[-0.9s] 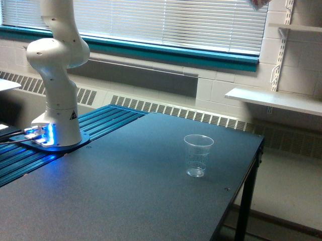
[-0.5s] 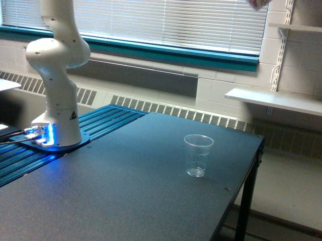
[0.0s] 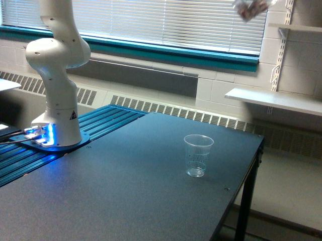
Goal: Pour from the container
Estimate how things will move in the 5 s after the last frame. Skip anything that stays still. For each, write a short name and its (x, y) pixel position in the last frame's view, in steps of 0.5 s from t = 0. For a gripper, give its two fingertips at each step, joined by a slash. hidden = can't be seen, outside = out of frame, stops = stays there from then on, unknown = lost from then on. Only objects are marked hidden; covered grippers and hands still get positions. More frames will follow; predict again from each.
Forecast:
clear plastic container: (255, 4) (243, 35) (235, 46) (223, 65) (208, 85) (191, 106) (186, 110) (178, 115) (171, 113) (172, 110) (174, 110)
red and white candies: (252, 10) (235, 45) (227, 57) (213, 75) (201, 92) (184, 112) (177, 115) (169, 119) (162, 117) (162, 114) (165, 114)
gripper: outside (242, 39)/(243, 39) (233, 50)/(234, 50) (222, 67)/(223, 67) (207, 87)/(208, 86) (190, 108)/(191, 107) (184, 112)/(185, 112) (175, 117)/(176, 117) (168, 115)/(169, 115) (168, 112)/(170, 112) (171, 112)/(172, 112)

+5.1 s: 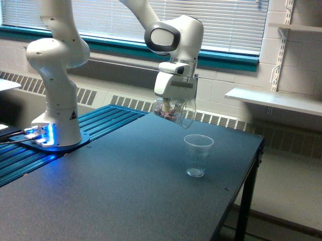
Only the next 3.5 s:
clear plastic container: (175, 110) (175, 113) (174, 113) (177, 115) (179, 115) (180, 114) (181, 111) (182, 109)
red and white candies: (166, 114) (167, 117) (170, 118) (174, 120) (183, 129) (191, 142) (196, 158) (199, 168)
gripper: (171, 112)/(172, 112) (171, 114)/(172, 114) (170, 115)/(171, 115) (173, 114)/(174, 114) (175, 117)/(176, 117) (176, 114)/(177, 114) (176, 110)/(178, 110) (179, 110)/(180, 110)

